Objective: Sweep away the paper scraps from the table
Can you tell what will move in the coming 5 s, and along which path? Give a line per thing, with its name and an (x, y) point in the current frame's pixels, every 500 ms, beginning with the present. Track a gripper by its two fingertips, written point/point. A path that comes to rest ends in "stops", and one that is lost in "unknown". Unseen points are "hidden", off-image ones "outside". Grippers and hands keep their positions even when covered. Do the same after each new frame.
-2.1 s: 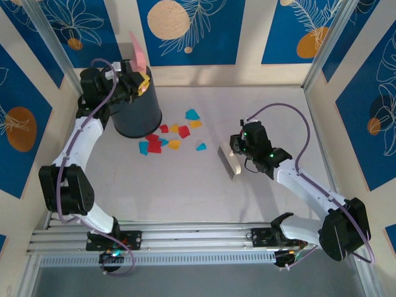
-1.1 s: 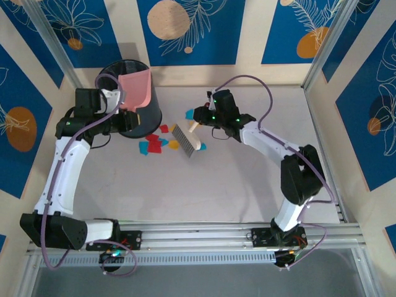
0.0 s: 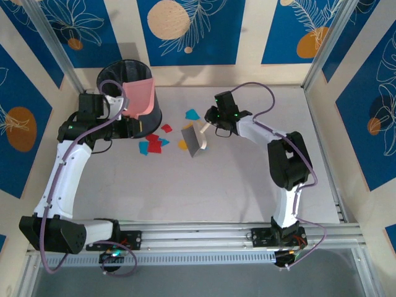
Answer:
pink dustpan: (137, 101) (152, 106) (164, 119) (176, 133) (187, 147) (195, 161) (198, 161) (199, 159) (199, 157) (194, 158) (188, 165)
hand brush: (196, 136) (212, 142) (222, 139) (231, 134) (239, 129) (238, 132) (231, 133) (225, 136) (218, 143) (224, 136) (231, 136)
yellow paper scrap: (187, 128) (204, 132) (209, 133) (211, 134) (213, 134) (213, 134) (213, 134) (210, 136) (202, 142) stops
yellow paper scrap: (184, 145) (199, 149) (205, 151) (207, 151) stops
small blue paper scrap: (202, 147) hidden hidden hidden (220, 152) (220, 152) (220, 153) (220, 156) (218, 158) (216, 158) (215, 158)
robot's left gripper: (137, 127)/(141, 127) (147, 131)/(152, 131) (157, 134)/(161, 135) (161, 147)/(165, 149) (170, 162)/(173, 165) (175, 172)/(178, 175) (177, 170)/(180, 173) (180, 167)/(183, 170) (179, 166)/(182, 169) (173, 167)/(176, 170) (167, 173)/(170, 177)
robot's right gripper: (209, 116)/(213, 118) (225, 122)/(230, 124) (232, 123)/(237, 125) (233, 110)/(238, 112) (243, 111)/(249, 111) (237, 114)/(242, 114) (228, 115)/(233, 114) (220, 119)/(224, 118) (216, 123)/(220, 122) (222, 117)/(227, 116) (228, 117)/(233, 116)

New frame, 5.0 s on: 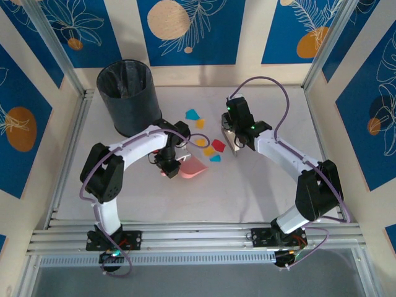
pink dustpan: (188, 165) (191, 163) (192, 161) (189, 159) (186, 158) (184, 157) (185, 156) (185, 155) (185, 154) (185, 154) (187, 145)
hand brush: (231, 135) (224, 141) (219, 138) (215, 129) (212, 120) (208, 117) (202, 119) (197, 122) (195, 126) (196, 132) (200, 123)
large blue paper scrap: (192, 114) (192, 114) (192, 114) (192, 114) (192, 114) (192, 118) (190, 123) (188, 129) (187, 136) (185, 144) (186, 134)
yellow paper scrap: (200, 124) (200, 124) (200, 124) (200, 124) (200, 124) (199, 126) (198, 131) (196, 136) (195, 142) (194, 149) (195, 140)
yellow paper scrap: (200, 142) (200, 143) (198, 143) (194, 142) (190, 142) (188, 142) (189, 142) (190, 142) (190, 146) (189, 153) (190, 145)
yellow paper scrap: (209, 150) (207, 151) hidden hidden hidden hidden hidden hidden hidden (187, 156) (189, 147)
red paper scrap: (218, 145) (215, 148) (209, 149) (201, 149) (194, 150) (190, 149) (190, 148) (189, 148) (188, 150) (185, 156) (187, 148)
small blue paper scrap: (215, 158) (215, 159) (208, 158) (196, 157) (184, 156) (178, 155) (179, 155) (179, 154) (179, 153) (178, 153) hidden
robot's left gripper: (167, 173)/(170, 176) (170, 172)/(173, 176) (173, 170)/(176, 173) (173, 170)/(176, 173) (166, 169)/(170, 172) (166, 168)/(169, 170) (166, 168)/(170, 170) (167, 168)/(170, 170) (167, 167)/(171, 169) (168, 167)/(172, 169) (170, 160)/(174, 162)
robot's right gripper: (228, 116)/(233, 116) (221, 121)/(226, 121) (211, 126)/(215, 125) (208, 125)/(212, 124) (209, 115)/(214, 114) (209, 92)/(214, 90) (196, 91)/(200, 89) (189, 102)/(192, 99) (188, 113)/(191, 111) (189, 116)/(193, 114) (194, 106)/(199, 104)

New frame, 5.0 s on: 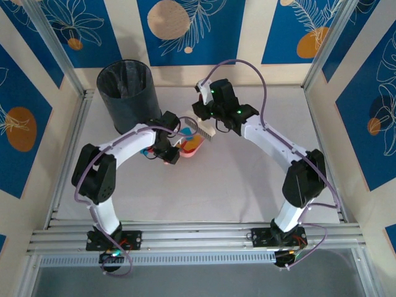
pink dustpan: (187, 144) (189, 126) (172, 104) (154, 83) (137, 61) (137, 60) (136, 54) (134, 60) (129, 78) (131, 89) (133, 91)
hand brush: (200, 123) (226, 111) (227, 114) (228, 117) (228, 119) (228, 120) (213, 125) (183, 134) (166, 137) (171, 137) (177, 137)
large blue paper scrap: (186, 133) (185, 113) (165, 98) (145, 82) (126, 66) hidden hidden hidden hidden hidden hidden
yellow paper scrap: (196, 139) (197, 119) (176, 102) (155, 84) (134, 67) hidden hidden hidden hidden hidden hidden
yellow paper scrap: (191, 144) (192, 126) hidden hidden hidden hidden hidden hidden hidden hidden hidden
yellow paper scrap: (189, 146) (189, 129) hidden hidden hidden hidden hidden hidden hidden hidden hidden
red paper scrap: (187, 147) (189, 131) hidden hidden hidden hidden hidden hidden hidden hidden hidden
red paper scrap: hidden hidden hidden hidden (152, 138) (152, 138) (152, 138) (152, 138) (152, 138) (155, 138) (164, 139)
large red paper scrap: (155, 147) (155, 147) (155, 147) (155, 147) (155, 147) (155, 147) (155, 147) (155, 147) (155, 147) (157, 148) (167, 149)
blue paper scrap: (144, 148) (144, 148) (144, 148) (144, 148) (144, 148) (144, 148) (144, 148) (144, 148) (144, 148) (146, 148) (156, 149)
robot's left gripper: (170, 159)/(174, 161) (171, 144)/(175, 146) (172, 109)/(176, 110) (154, 84)/(157, 82) (148, 80)/(148, 77) (148, 75)/(147, 71) (148, 72)/(147, 68) (141, 80)/(143, 78) (131, 108)/(135, 107) (132, 116)/(136, 115) (133, 117)/(137, 117)
robot's right gripper: (195, 105)/(200, 103) (224, 95)/(230, 93) (227, 99)/(232, 99) (227, 101)/(233, 100) (228, 102)/(233, 101) (228, 103)/(234, 102) (218, 105)/(223, 104) (180, 114)/(184, 113) (168, 116)/(172, 116) (176, 116)/(180, 116) (192, 118)/(196, 119)

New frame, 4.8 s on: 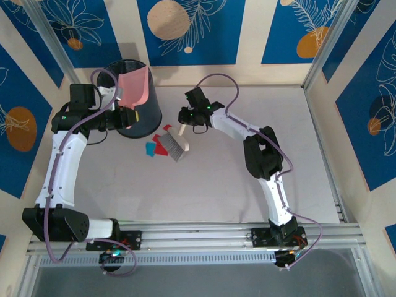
pink dustpan: (133, 91) (134, 92) (135, 93) (138, 95) (146, 102) (164, 123) (181, 150) (190, 169) (193, 176) (195, 178) (199, 173)
hand brush: (176, 140) (179, 132) (183, 124) (186, 131) (196, 139) (210, 136) (224, 132) (232, 133) (230, 135) (225, 138) (216, 147)
small red paper scrap: (168, 128) (169, 129) (171, 129) (174, 135) (185, 140) (200, 141) (202, 140) (202, 140) (202, 140) (202, 140) hidden
red paper scrap: (158, 139) (172, 139) (185, 140) hidden hidden (213, 144) (213, 144) (213, 144) (213, 144) (212, 144) (206, 155)
large red paper scrap: (161, 149) (174, 149) (187, 149) (193, 149) (204, 152) (216, 155) (216, 155) (216, 155) (216, 155) (215, 156) (209, 163)
blue paper scrap: (150, 149) (163, 149) (176, 149) (183, 153) (194, 158) (207, 160) (207, 159) (207, 159) (207, 159) (207, 159) (199, 166)
small blue paper scrap: hidden hidden (199, 144) (200, 145) (209, 147) (222, 149) (222, 149) (222, 149) (222, 149) (221, 150) hidden
robot's left gripper: (133, 118)/(137, 117) (134, 118)/(138, 117) (135, 119)/(139, 118) (136, 120)/(139, 120) (143, 126)/(147, 125) (153, 146)/(157, 147) (163, 164)/(167, 166) (169, 181)/(172, 184) (171, 187)/(175, 190) (174, 189)/(177, 192) (179, 184)/(182, 187)
robot's right gripper: (182, 118)/(187, 119) (203, 117)/(208, 117) (196, 101)/(200, 103) (191, 110)/(195, 112) (208, 118)/(213, 120) (219, 114)/(223, 116) (227, 110)/(232, 110) (230, 117)/(235, 116) (226, 120)/(231, 118) (219, 124)/(224, 122) (210, 131)/(214, 128)

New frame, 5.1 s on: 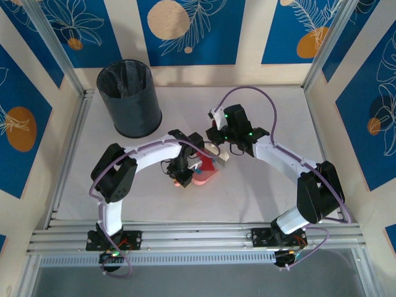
pink dustpan: (199, 171) (196, 167) (193, 164) (193, 164) (193, 163) (193, 151) (195, 131) (196, 111) (182, 80) (158, 61) (145, 59)
hand brush: (215, 149) (213, 148) (212, 127) (208, 134) (204, 140) (210, 141) (222, 138) (235, 134) (233, 135) (231, 137) (231, 140)
small red paper scrap: hidden (196, 147) (196, 142) (194, 147) (192, 153) (191, 141) (191, 119) (191, 97) (176, 71) (153, 56) (142, 59)
red paper scrap: (205, 158) (195, 157) (191, 154) (191, 157) (190, 161) (190, 149) (190, 126) (190, 104) (178, 79) (157, 61) (144, 62)
large red paper scrap: (207, 165) (195, 168) (192, 165) (192, 165) (191, 165) (192, 154) (193, 134) (194, 114) (180, 86) (158, 66) (144, 64)
small blue paper scrap: hidden hidden hidden hidden hidden hidden hidden (201, 111) (187, 81) (165, 59) hidden
robot's left gripper: (179, 183)/(183, 186) (177, 180)/(181, 183) (175, 178)/(179, 180) (175, 178)/(179, 180) (175, 178)/(179, 180) (174, 175)/(178, 177) (174, 163)/(178, 165) (181, 133)/(185, 134) (176, 104)/(180, 105) (161, 88)/(165, 87) (155, 84)/(157, 81)
robot's right gripper: (208, 132)/(213, 129) (209, 131)/(213, 129) (207, 114)/(211, 111) (197, 119)/(201, 116) (193, 128)/(197, 125) (198, 127)/(201, 124) (225, 112)/(230, 110) (234, 116)/(239, 116) (233, 117)/(238, 116) (232, 119)/(237, 118) (231, 121)/(236, 121)

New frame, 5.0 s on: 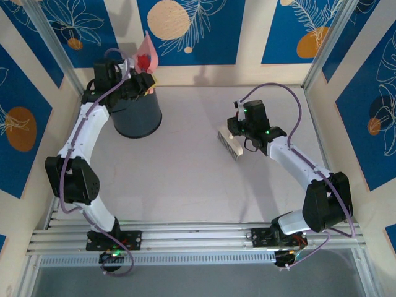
pink dustpan: (145, 59) (144, 59) (142, 61) (139, 60) (138, 62) (141, 65) (158, 78) (184, 103) (195, 124) (205, 142) (207, 147)
hand brush: (231, 140) (232, 141) (232, 141) (232, 142) (231, 142) (230, 141) (229, 139) (232, 140) (238, 139) (243, 139) (244, 139)
robot's left gripper: (155, 84)/(157, 81) (155, 81)/(155, 77) (155, 79)/(155, 75) (153, 77)/(151, 72) (151, 74)/(148, 70) (153, 81)/(152, 77) (167, 102)/(170, 99) (180, 129)/(184, 130) (184, 146)/(188, 148) (188, 155)/(191, 158) (189, 159)/(192, 161)
robot's right gripper: (231, 121)/(236, 121) (231, 122)/(236, 122) (231, 123)/(236, 122) (230, 123)/(235, 123) (230, 124)/(235, 123) (230, 122)/(235, 122) (232, 121)/(237, 121) (235, 122)/(240, 122) (240, 122)/(245, 122) (246, 120)/(251, 120) (246, 120)/(251, 120)

